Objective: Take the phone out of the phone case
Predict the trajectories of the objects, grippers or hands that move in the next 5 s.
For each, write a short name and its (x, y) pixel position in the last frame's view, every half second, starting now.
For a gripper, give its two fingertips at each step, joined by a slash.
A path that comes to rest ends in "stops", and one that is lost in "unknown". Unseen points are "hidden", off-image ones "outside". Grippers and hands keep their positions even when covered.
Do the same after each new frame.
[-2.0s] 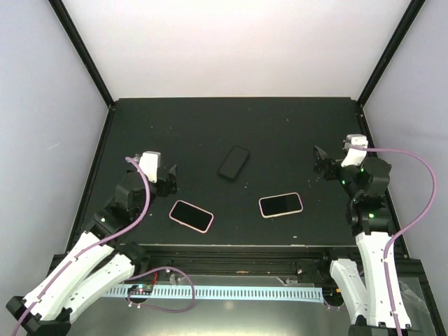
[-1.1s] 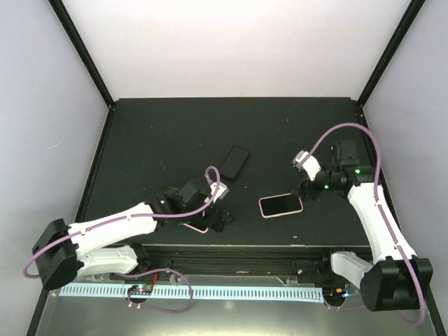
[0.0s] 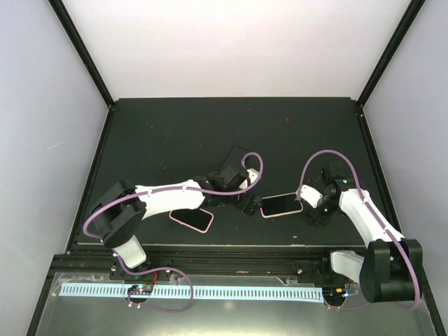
magenta phone with black screen: (281, 205) (281, 205) (278, 200) (278, 200) (278, 200) (261, 188) (252, 180) (252, 180) (252, 180) (252, 180) (259, 184)
beige phone case: (281, 205) (281, 205) (278, 200) (278, 200) (278, 200) (261, 188) (252, 180) (252, 180) (252, 180) (252, 180) (259, 184)
left gripper: (260, 200)/(251, 215) (254, 200)/(245, 216) (246, 204)/(236, 220) (237, 206)/(225, 222) (226, 208)/(213, 224) (216, 207)/(207, 226) (215, 204)/(206, 221) (249, 180)/(241, 196) (259, 172)/(248, 187) (260, 174)/(249, 188) (261, 184)/(253, 197)
right gripper: (307, 213)/(315, 224) (298, 209)/(309, 220) (282, 179)/(291, 187) (283, 189)/(293, 198) (291, 200)/(302, 210) (271, 188)/(283, 197) (262, 180)/(275, 189) (285, 163)/(299, 172) (285, 166)/(299, 176) stops

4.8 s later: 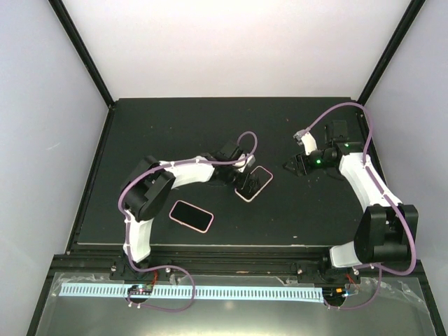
magenta phone with black screen: (254, 183) (268, 187) (272, 188) (272, 188) (272, 188) (272, 182) (270, 177) (270, 173) (271, 171) (272, 171) (247, 175)
beige phone case: (254, 183) (268, 187) (272, 188) (272, 188) (272, 188) (272, 182) (270, 177) (270, 173) (271, 171) (272, 171) (247, 175)
left gripper: (260, 181)/(251, 194) (265, 191)/(257, 205) (248, 190)/(241, 206) (239, 188)/(234, 205) (239, 186)/(234, 204) (241, 186)/(236, 202) (240, 175)/(233, 192) (255, 167)/(248, 184) (268, 165)/(261, 181) (272, 163)/(266, 177) (247, 170)/(242, 178)
right gripper: (283, 166)/(298, 176) (284, 169)/(298, 178) (271, 182)/(285, 194) (264, 189)/(276, 201) (262, 190)/(275, 202) (266, 190)/(277, 199) (267, 190)/(277, 197) (267, 188)/(277, 195) (268, 187)/(277, 195) (268, 189)/(279, 198) (264, 186)/(269, 202)

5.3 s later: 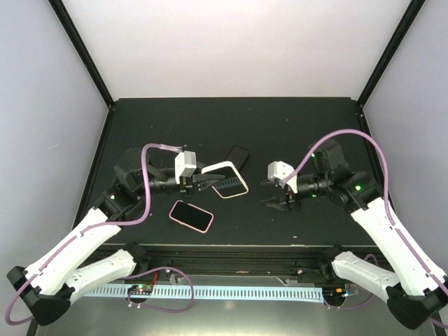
magenta phone with black screen: (225, 180) (227, 182) (229, 185) (229, 186) (230, 188) (231, 190) (232, 190) (232, 188) (233, 185) (234, 185) (234, 178)
beige phone case: (225, 180) (227, 182) (229, 185) (229, 186) (230, 188) (231, 190) (232, 190) (232, 188) (233, 185) (234, 185) (234, 178)
left gripper: (225, 177)/(220, 180) (226, 178)/(222, 181) (228, 178)/(224, 181) (229, 180)/(225, 183) (229, 182)/(225, 184) (231, 184)/(227, 186) (232, 184)/(228, 186) (234, 182)/(229, 184) (235, 179)/(230, 182) (235, 179)/(230, 181) (234, 174)/(229, 176)
right gripper: (261, 183)/(260, 203) (257, 188)/(255, 207) (253, 194)/(250, 211) (252, 196)/(249, 210) (251, 198)/(249, 210) (252, 201)/(250, 212) (249, 202)/(248, 212) (249, 201)/(248, 209) (249, 199)/(250, 206) (251, 195)/(252, 202) (254, 184)/(255, 190)

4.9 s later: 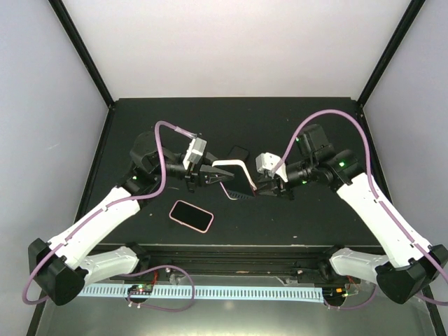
magenta phone with black screen: (234, 180) (235, 175) (240, 175) (249, 175) (258, 174) (265, 178) (266, 182) (265, 182) (263, 180) (261, 175) (258, 172)
beige phone case: (234, 180) (235, 175) (240, 175) (249, 175) (259, 174) (266, 178) (268, 182) (267, 182) (266, 180) (264, 175) (264, 172)
left gripper: (234, 175)/(229, 178) (235, 170)/(230, 174) (239, 171)/(234, 175) (245, 178)/(244, 182) (251, 185)/(254, 189) (256, 191)/(262, 195) (260, 191)/(267, 195) (259, 190)/(266, 193) (256, 189)/(264, 191) (254, 187)/(262, 189) (251, 182)/(257, 184)
right gripper: (254, 186)/(255, 192) (254, 180)/(255, 186) (258, 179)/(258, 185) (263, 180)/(263, 187) (268, 182)/(267, 189) (273, 184)/(272, 191) (275, 184)/(274, 192) (274, 183)/(273, 191) (274, 181)/(272, 188) stops

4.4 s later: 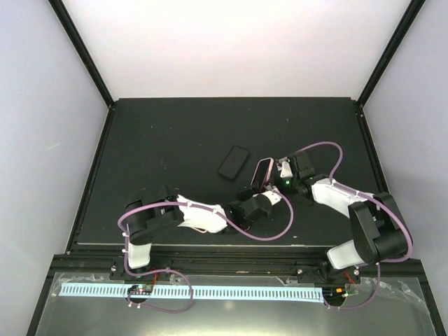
magenta phone with black screen: (261, 176) (258, 172) (256, 169) (232, 173) (225, 192) (227, 193) (229, 188) (232, 184) (248, 168) (251, 162) (243, 157)
beige phone case: (264, 176) (264, 172) (263, 169) (279, 152) (301, 147) (310, 148) (316, 150) (322, 152) stops
phone in black case: (233, 162) (233, 162) (233, 162) (233, 162) (233, 162) (233, 162) (233, 162) (233, 162) (233, 162) (233, 162) (221, 162)
left gripper: (255, 188)/(262, 190) (252, 182)/(258, 185) (248, 177)/(253, 180) (225, 182)/(230, 185) (216, 200)/(221, 203) (218, 199)/(223, 202) (222, 194)/(226, 198) (225, 189)/(230, 193) (245, 174)/(250, 178) (251, 169)/(255, 172) (244, 165)/(249, 167)
right gripper: (273, 178)/(272, 186) (272, 178)/(271, 186) (271, 177)/(270, 185) (284, 164)/(285, 172) (309, 154)/(311, 162) (314, 156)/(318, 164) (315, 161)/(321, 168) (316, 165)/(324, 172) (319, 172)/(327, 189) (328, 167)/(330, 186) (328, 167)/(330, 186)

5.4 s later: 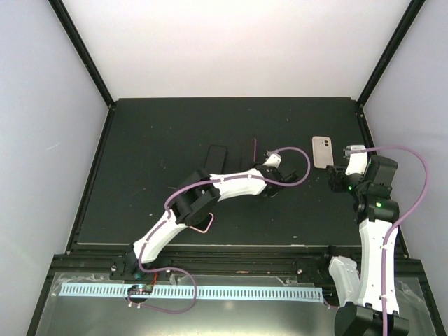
phone in black case: (215, 161) (215, 161) (215, 161) (215, 161) (214, 161) (212, 160) (212, 160) (215, 173) (230, 178) (238, 170) (235, 166)
left gripper: (249, 165)/(254, 167) (252, 166)/(258, 171) (238, 177)/(250, 176) (219, 175)/(232, 177) (207, 170)/(224, 172) (204, 161)/(220, 166) (203, 161)/(220, 165) (209, 173)/(225, 179) (231, 178)/(237, 188) (247, 172)/(246, 185) (244, 169)/(244, 181)
right gripper: (327, 167)/(330, 186) (327, 167)/(330, 186) (326, 167)/(329, 186) (325, 167)/(329, 186) (325, 167)/(328, 186) (324, 167)/(327, 185) (323, 167)/(327, 185) (323, 167)/(326, 184) (315, 170)/(323, 187) (286, 176)/(296, 167) (255, 176)/(258, 167)

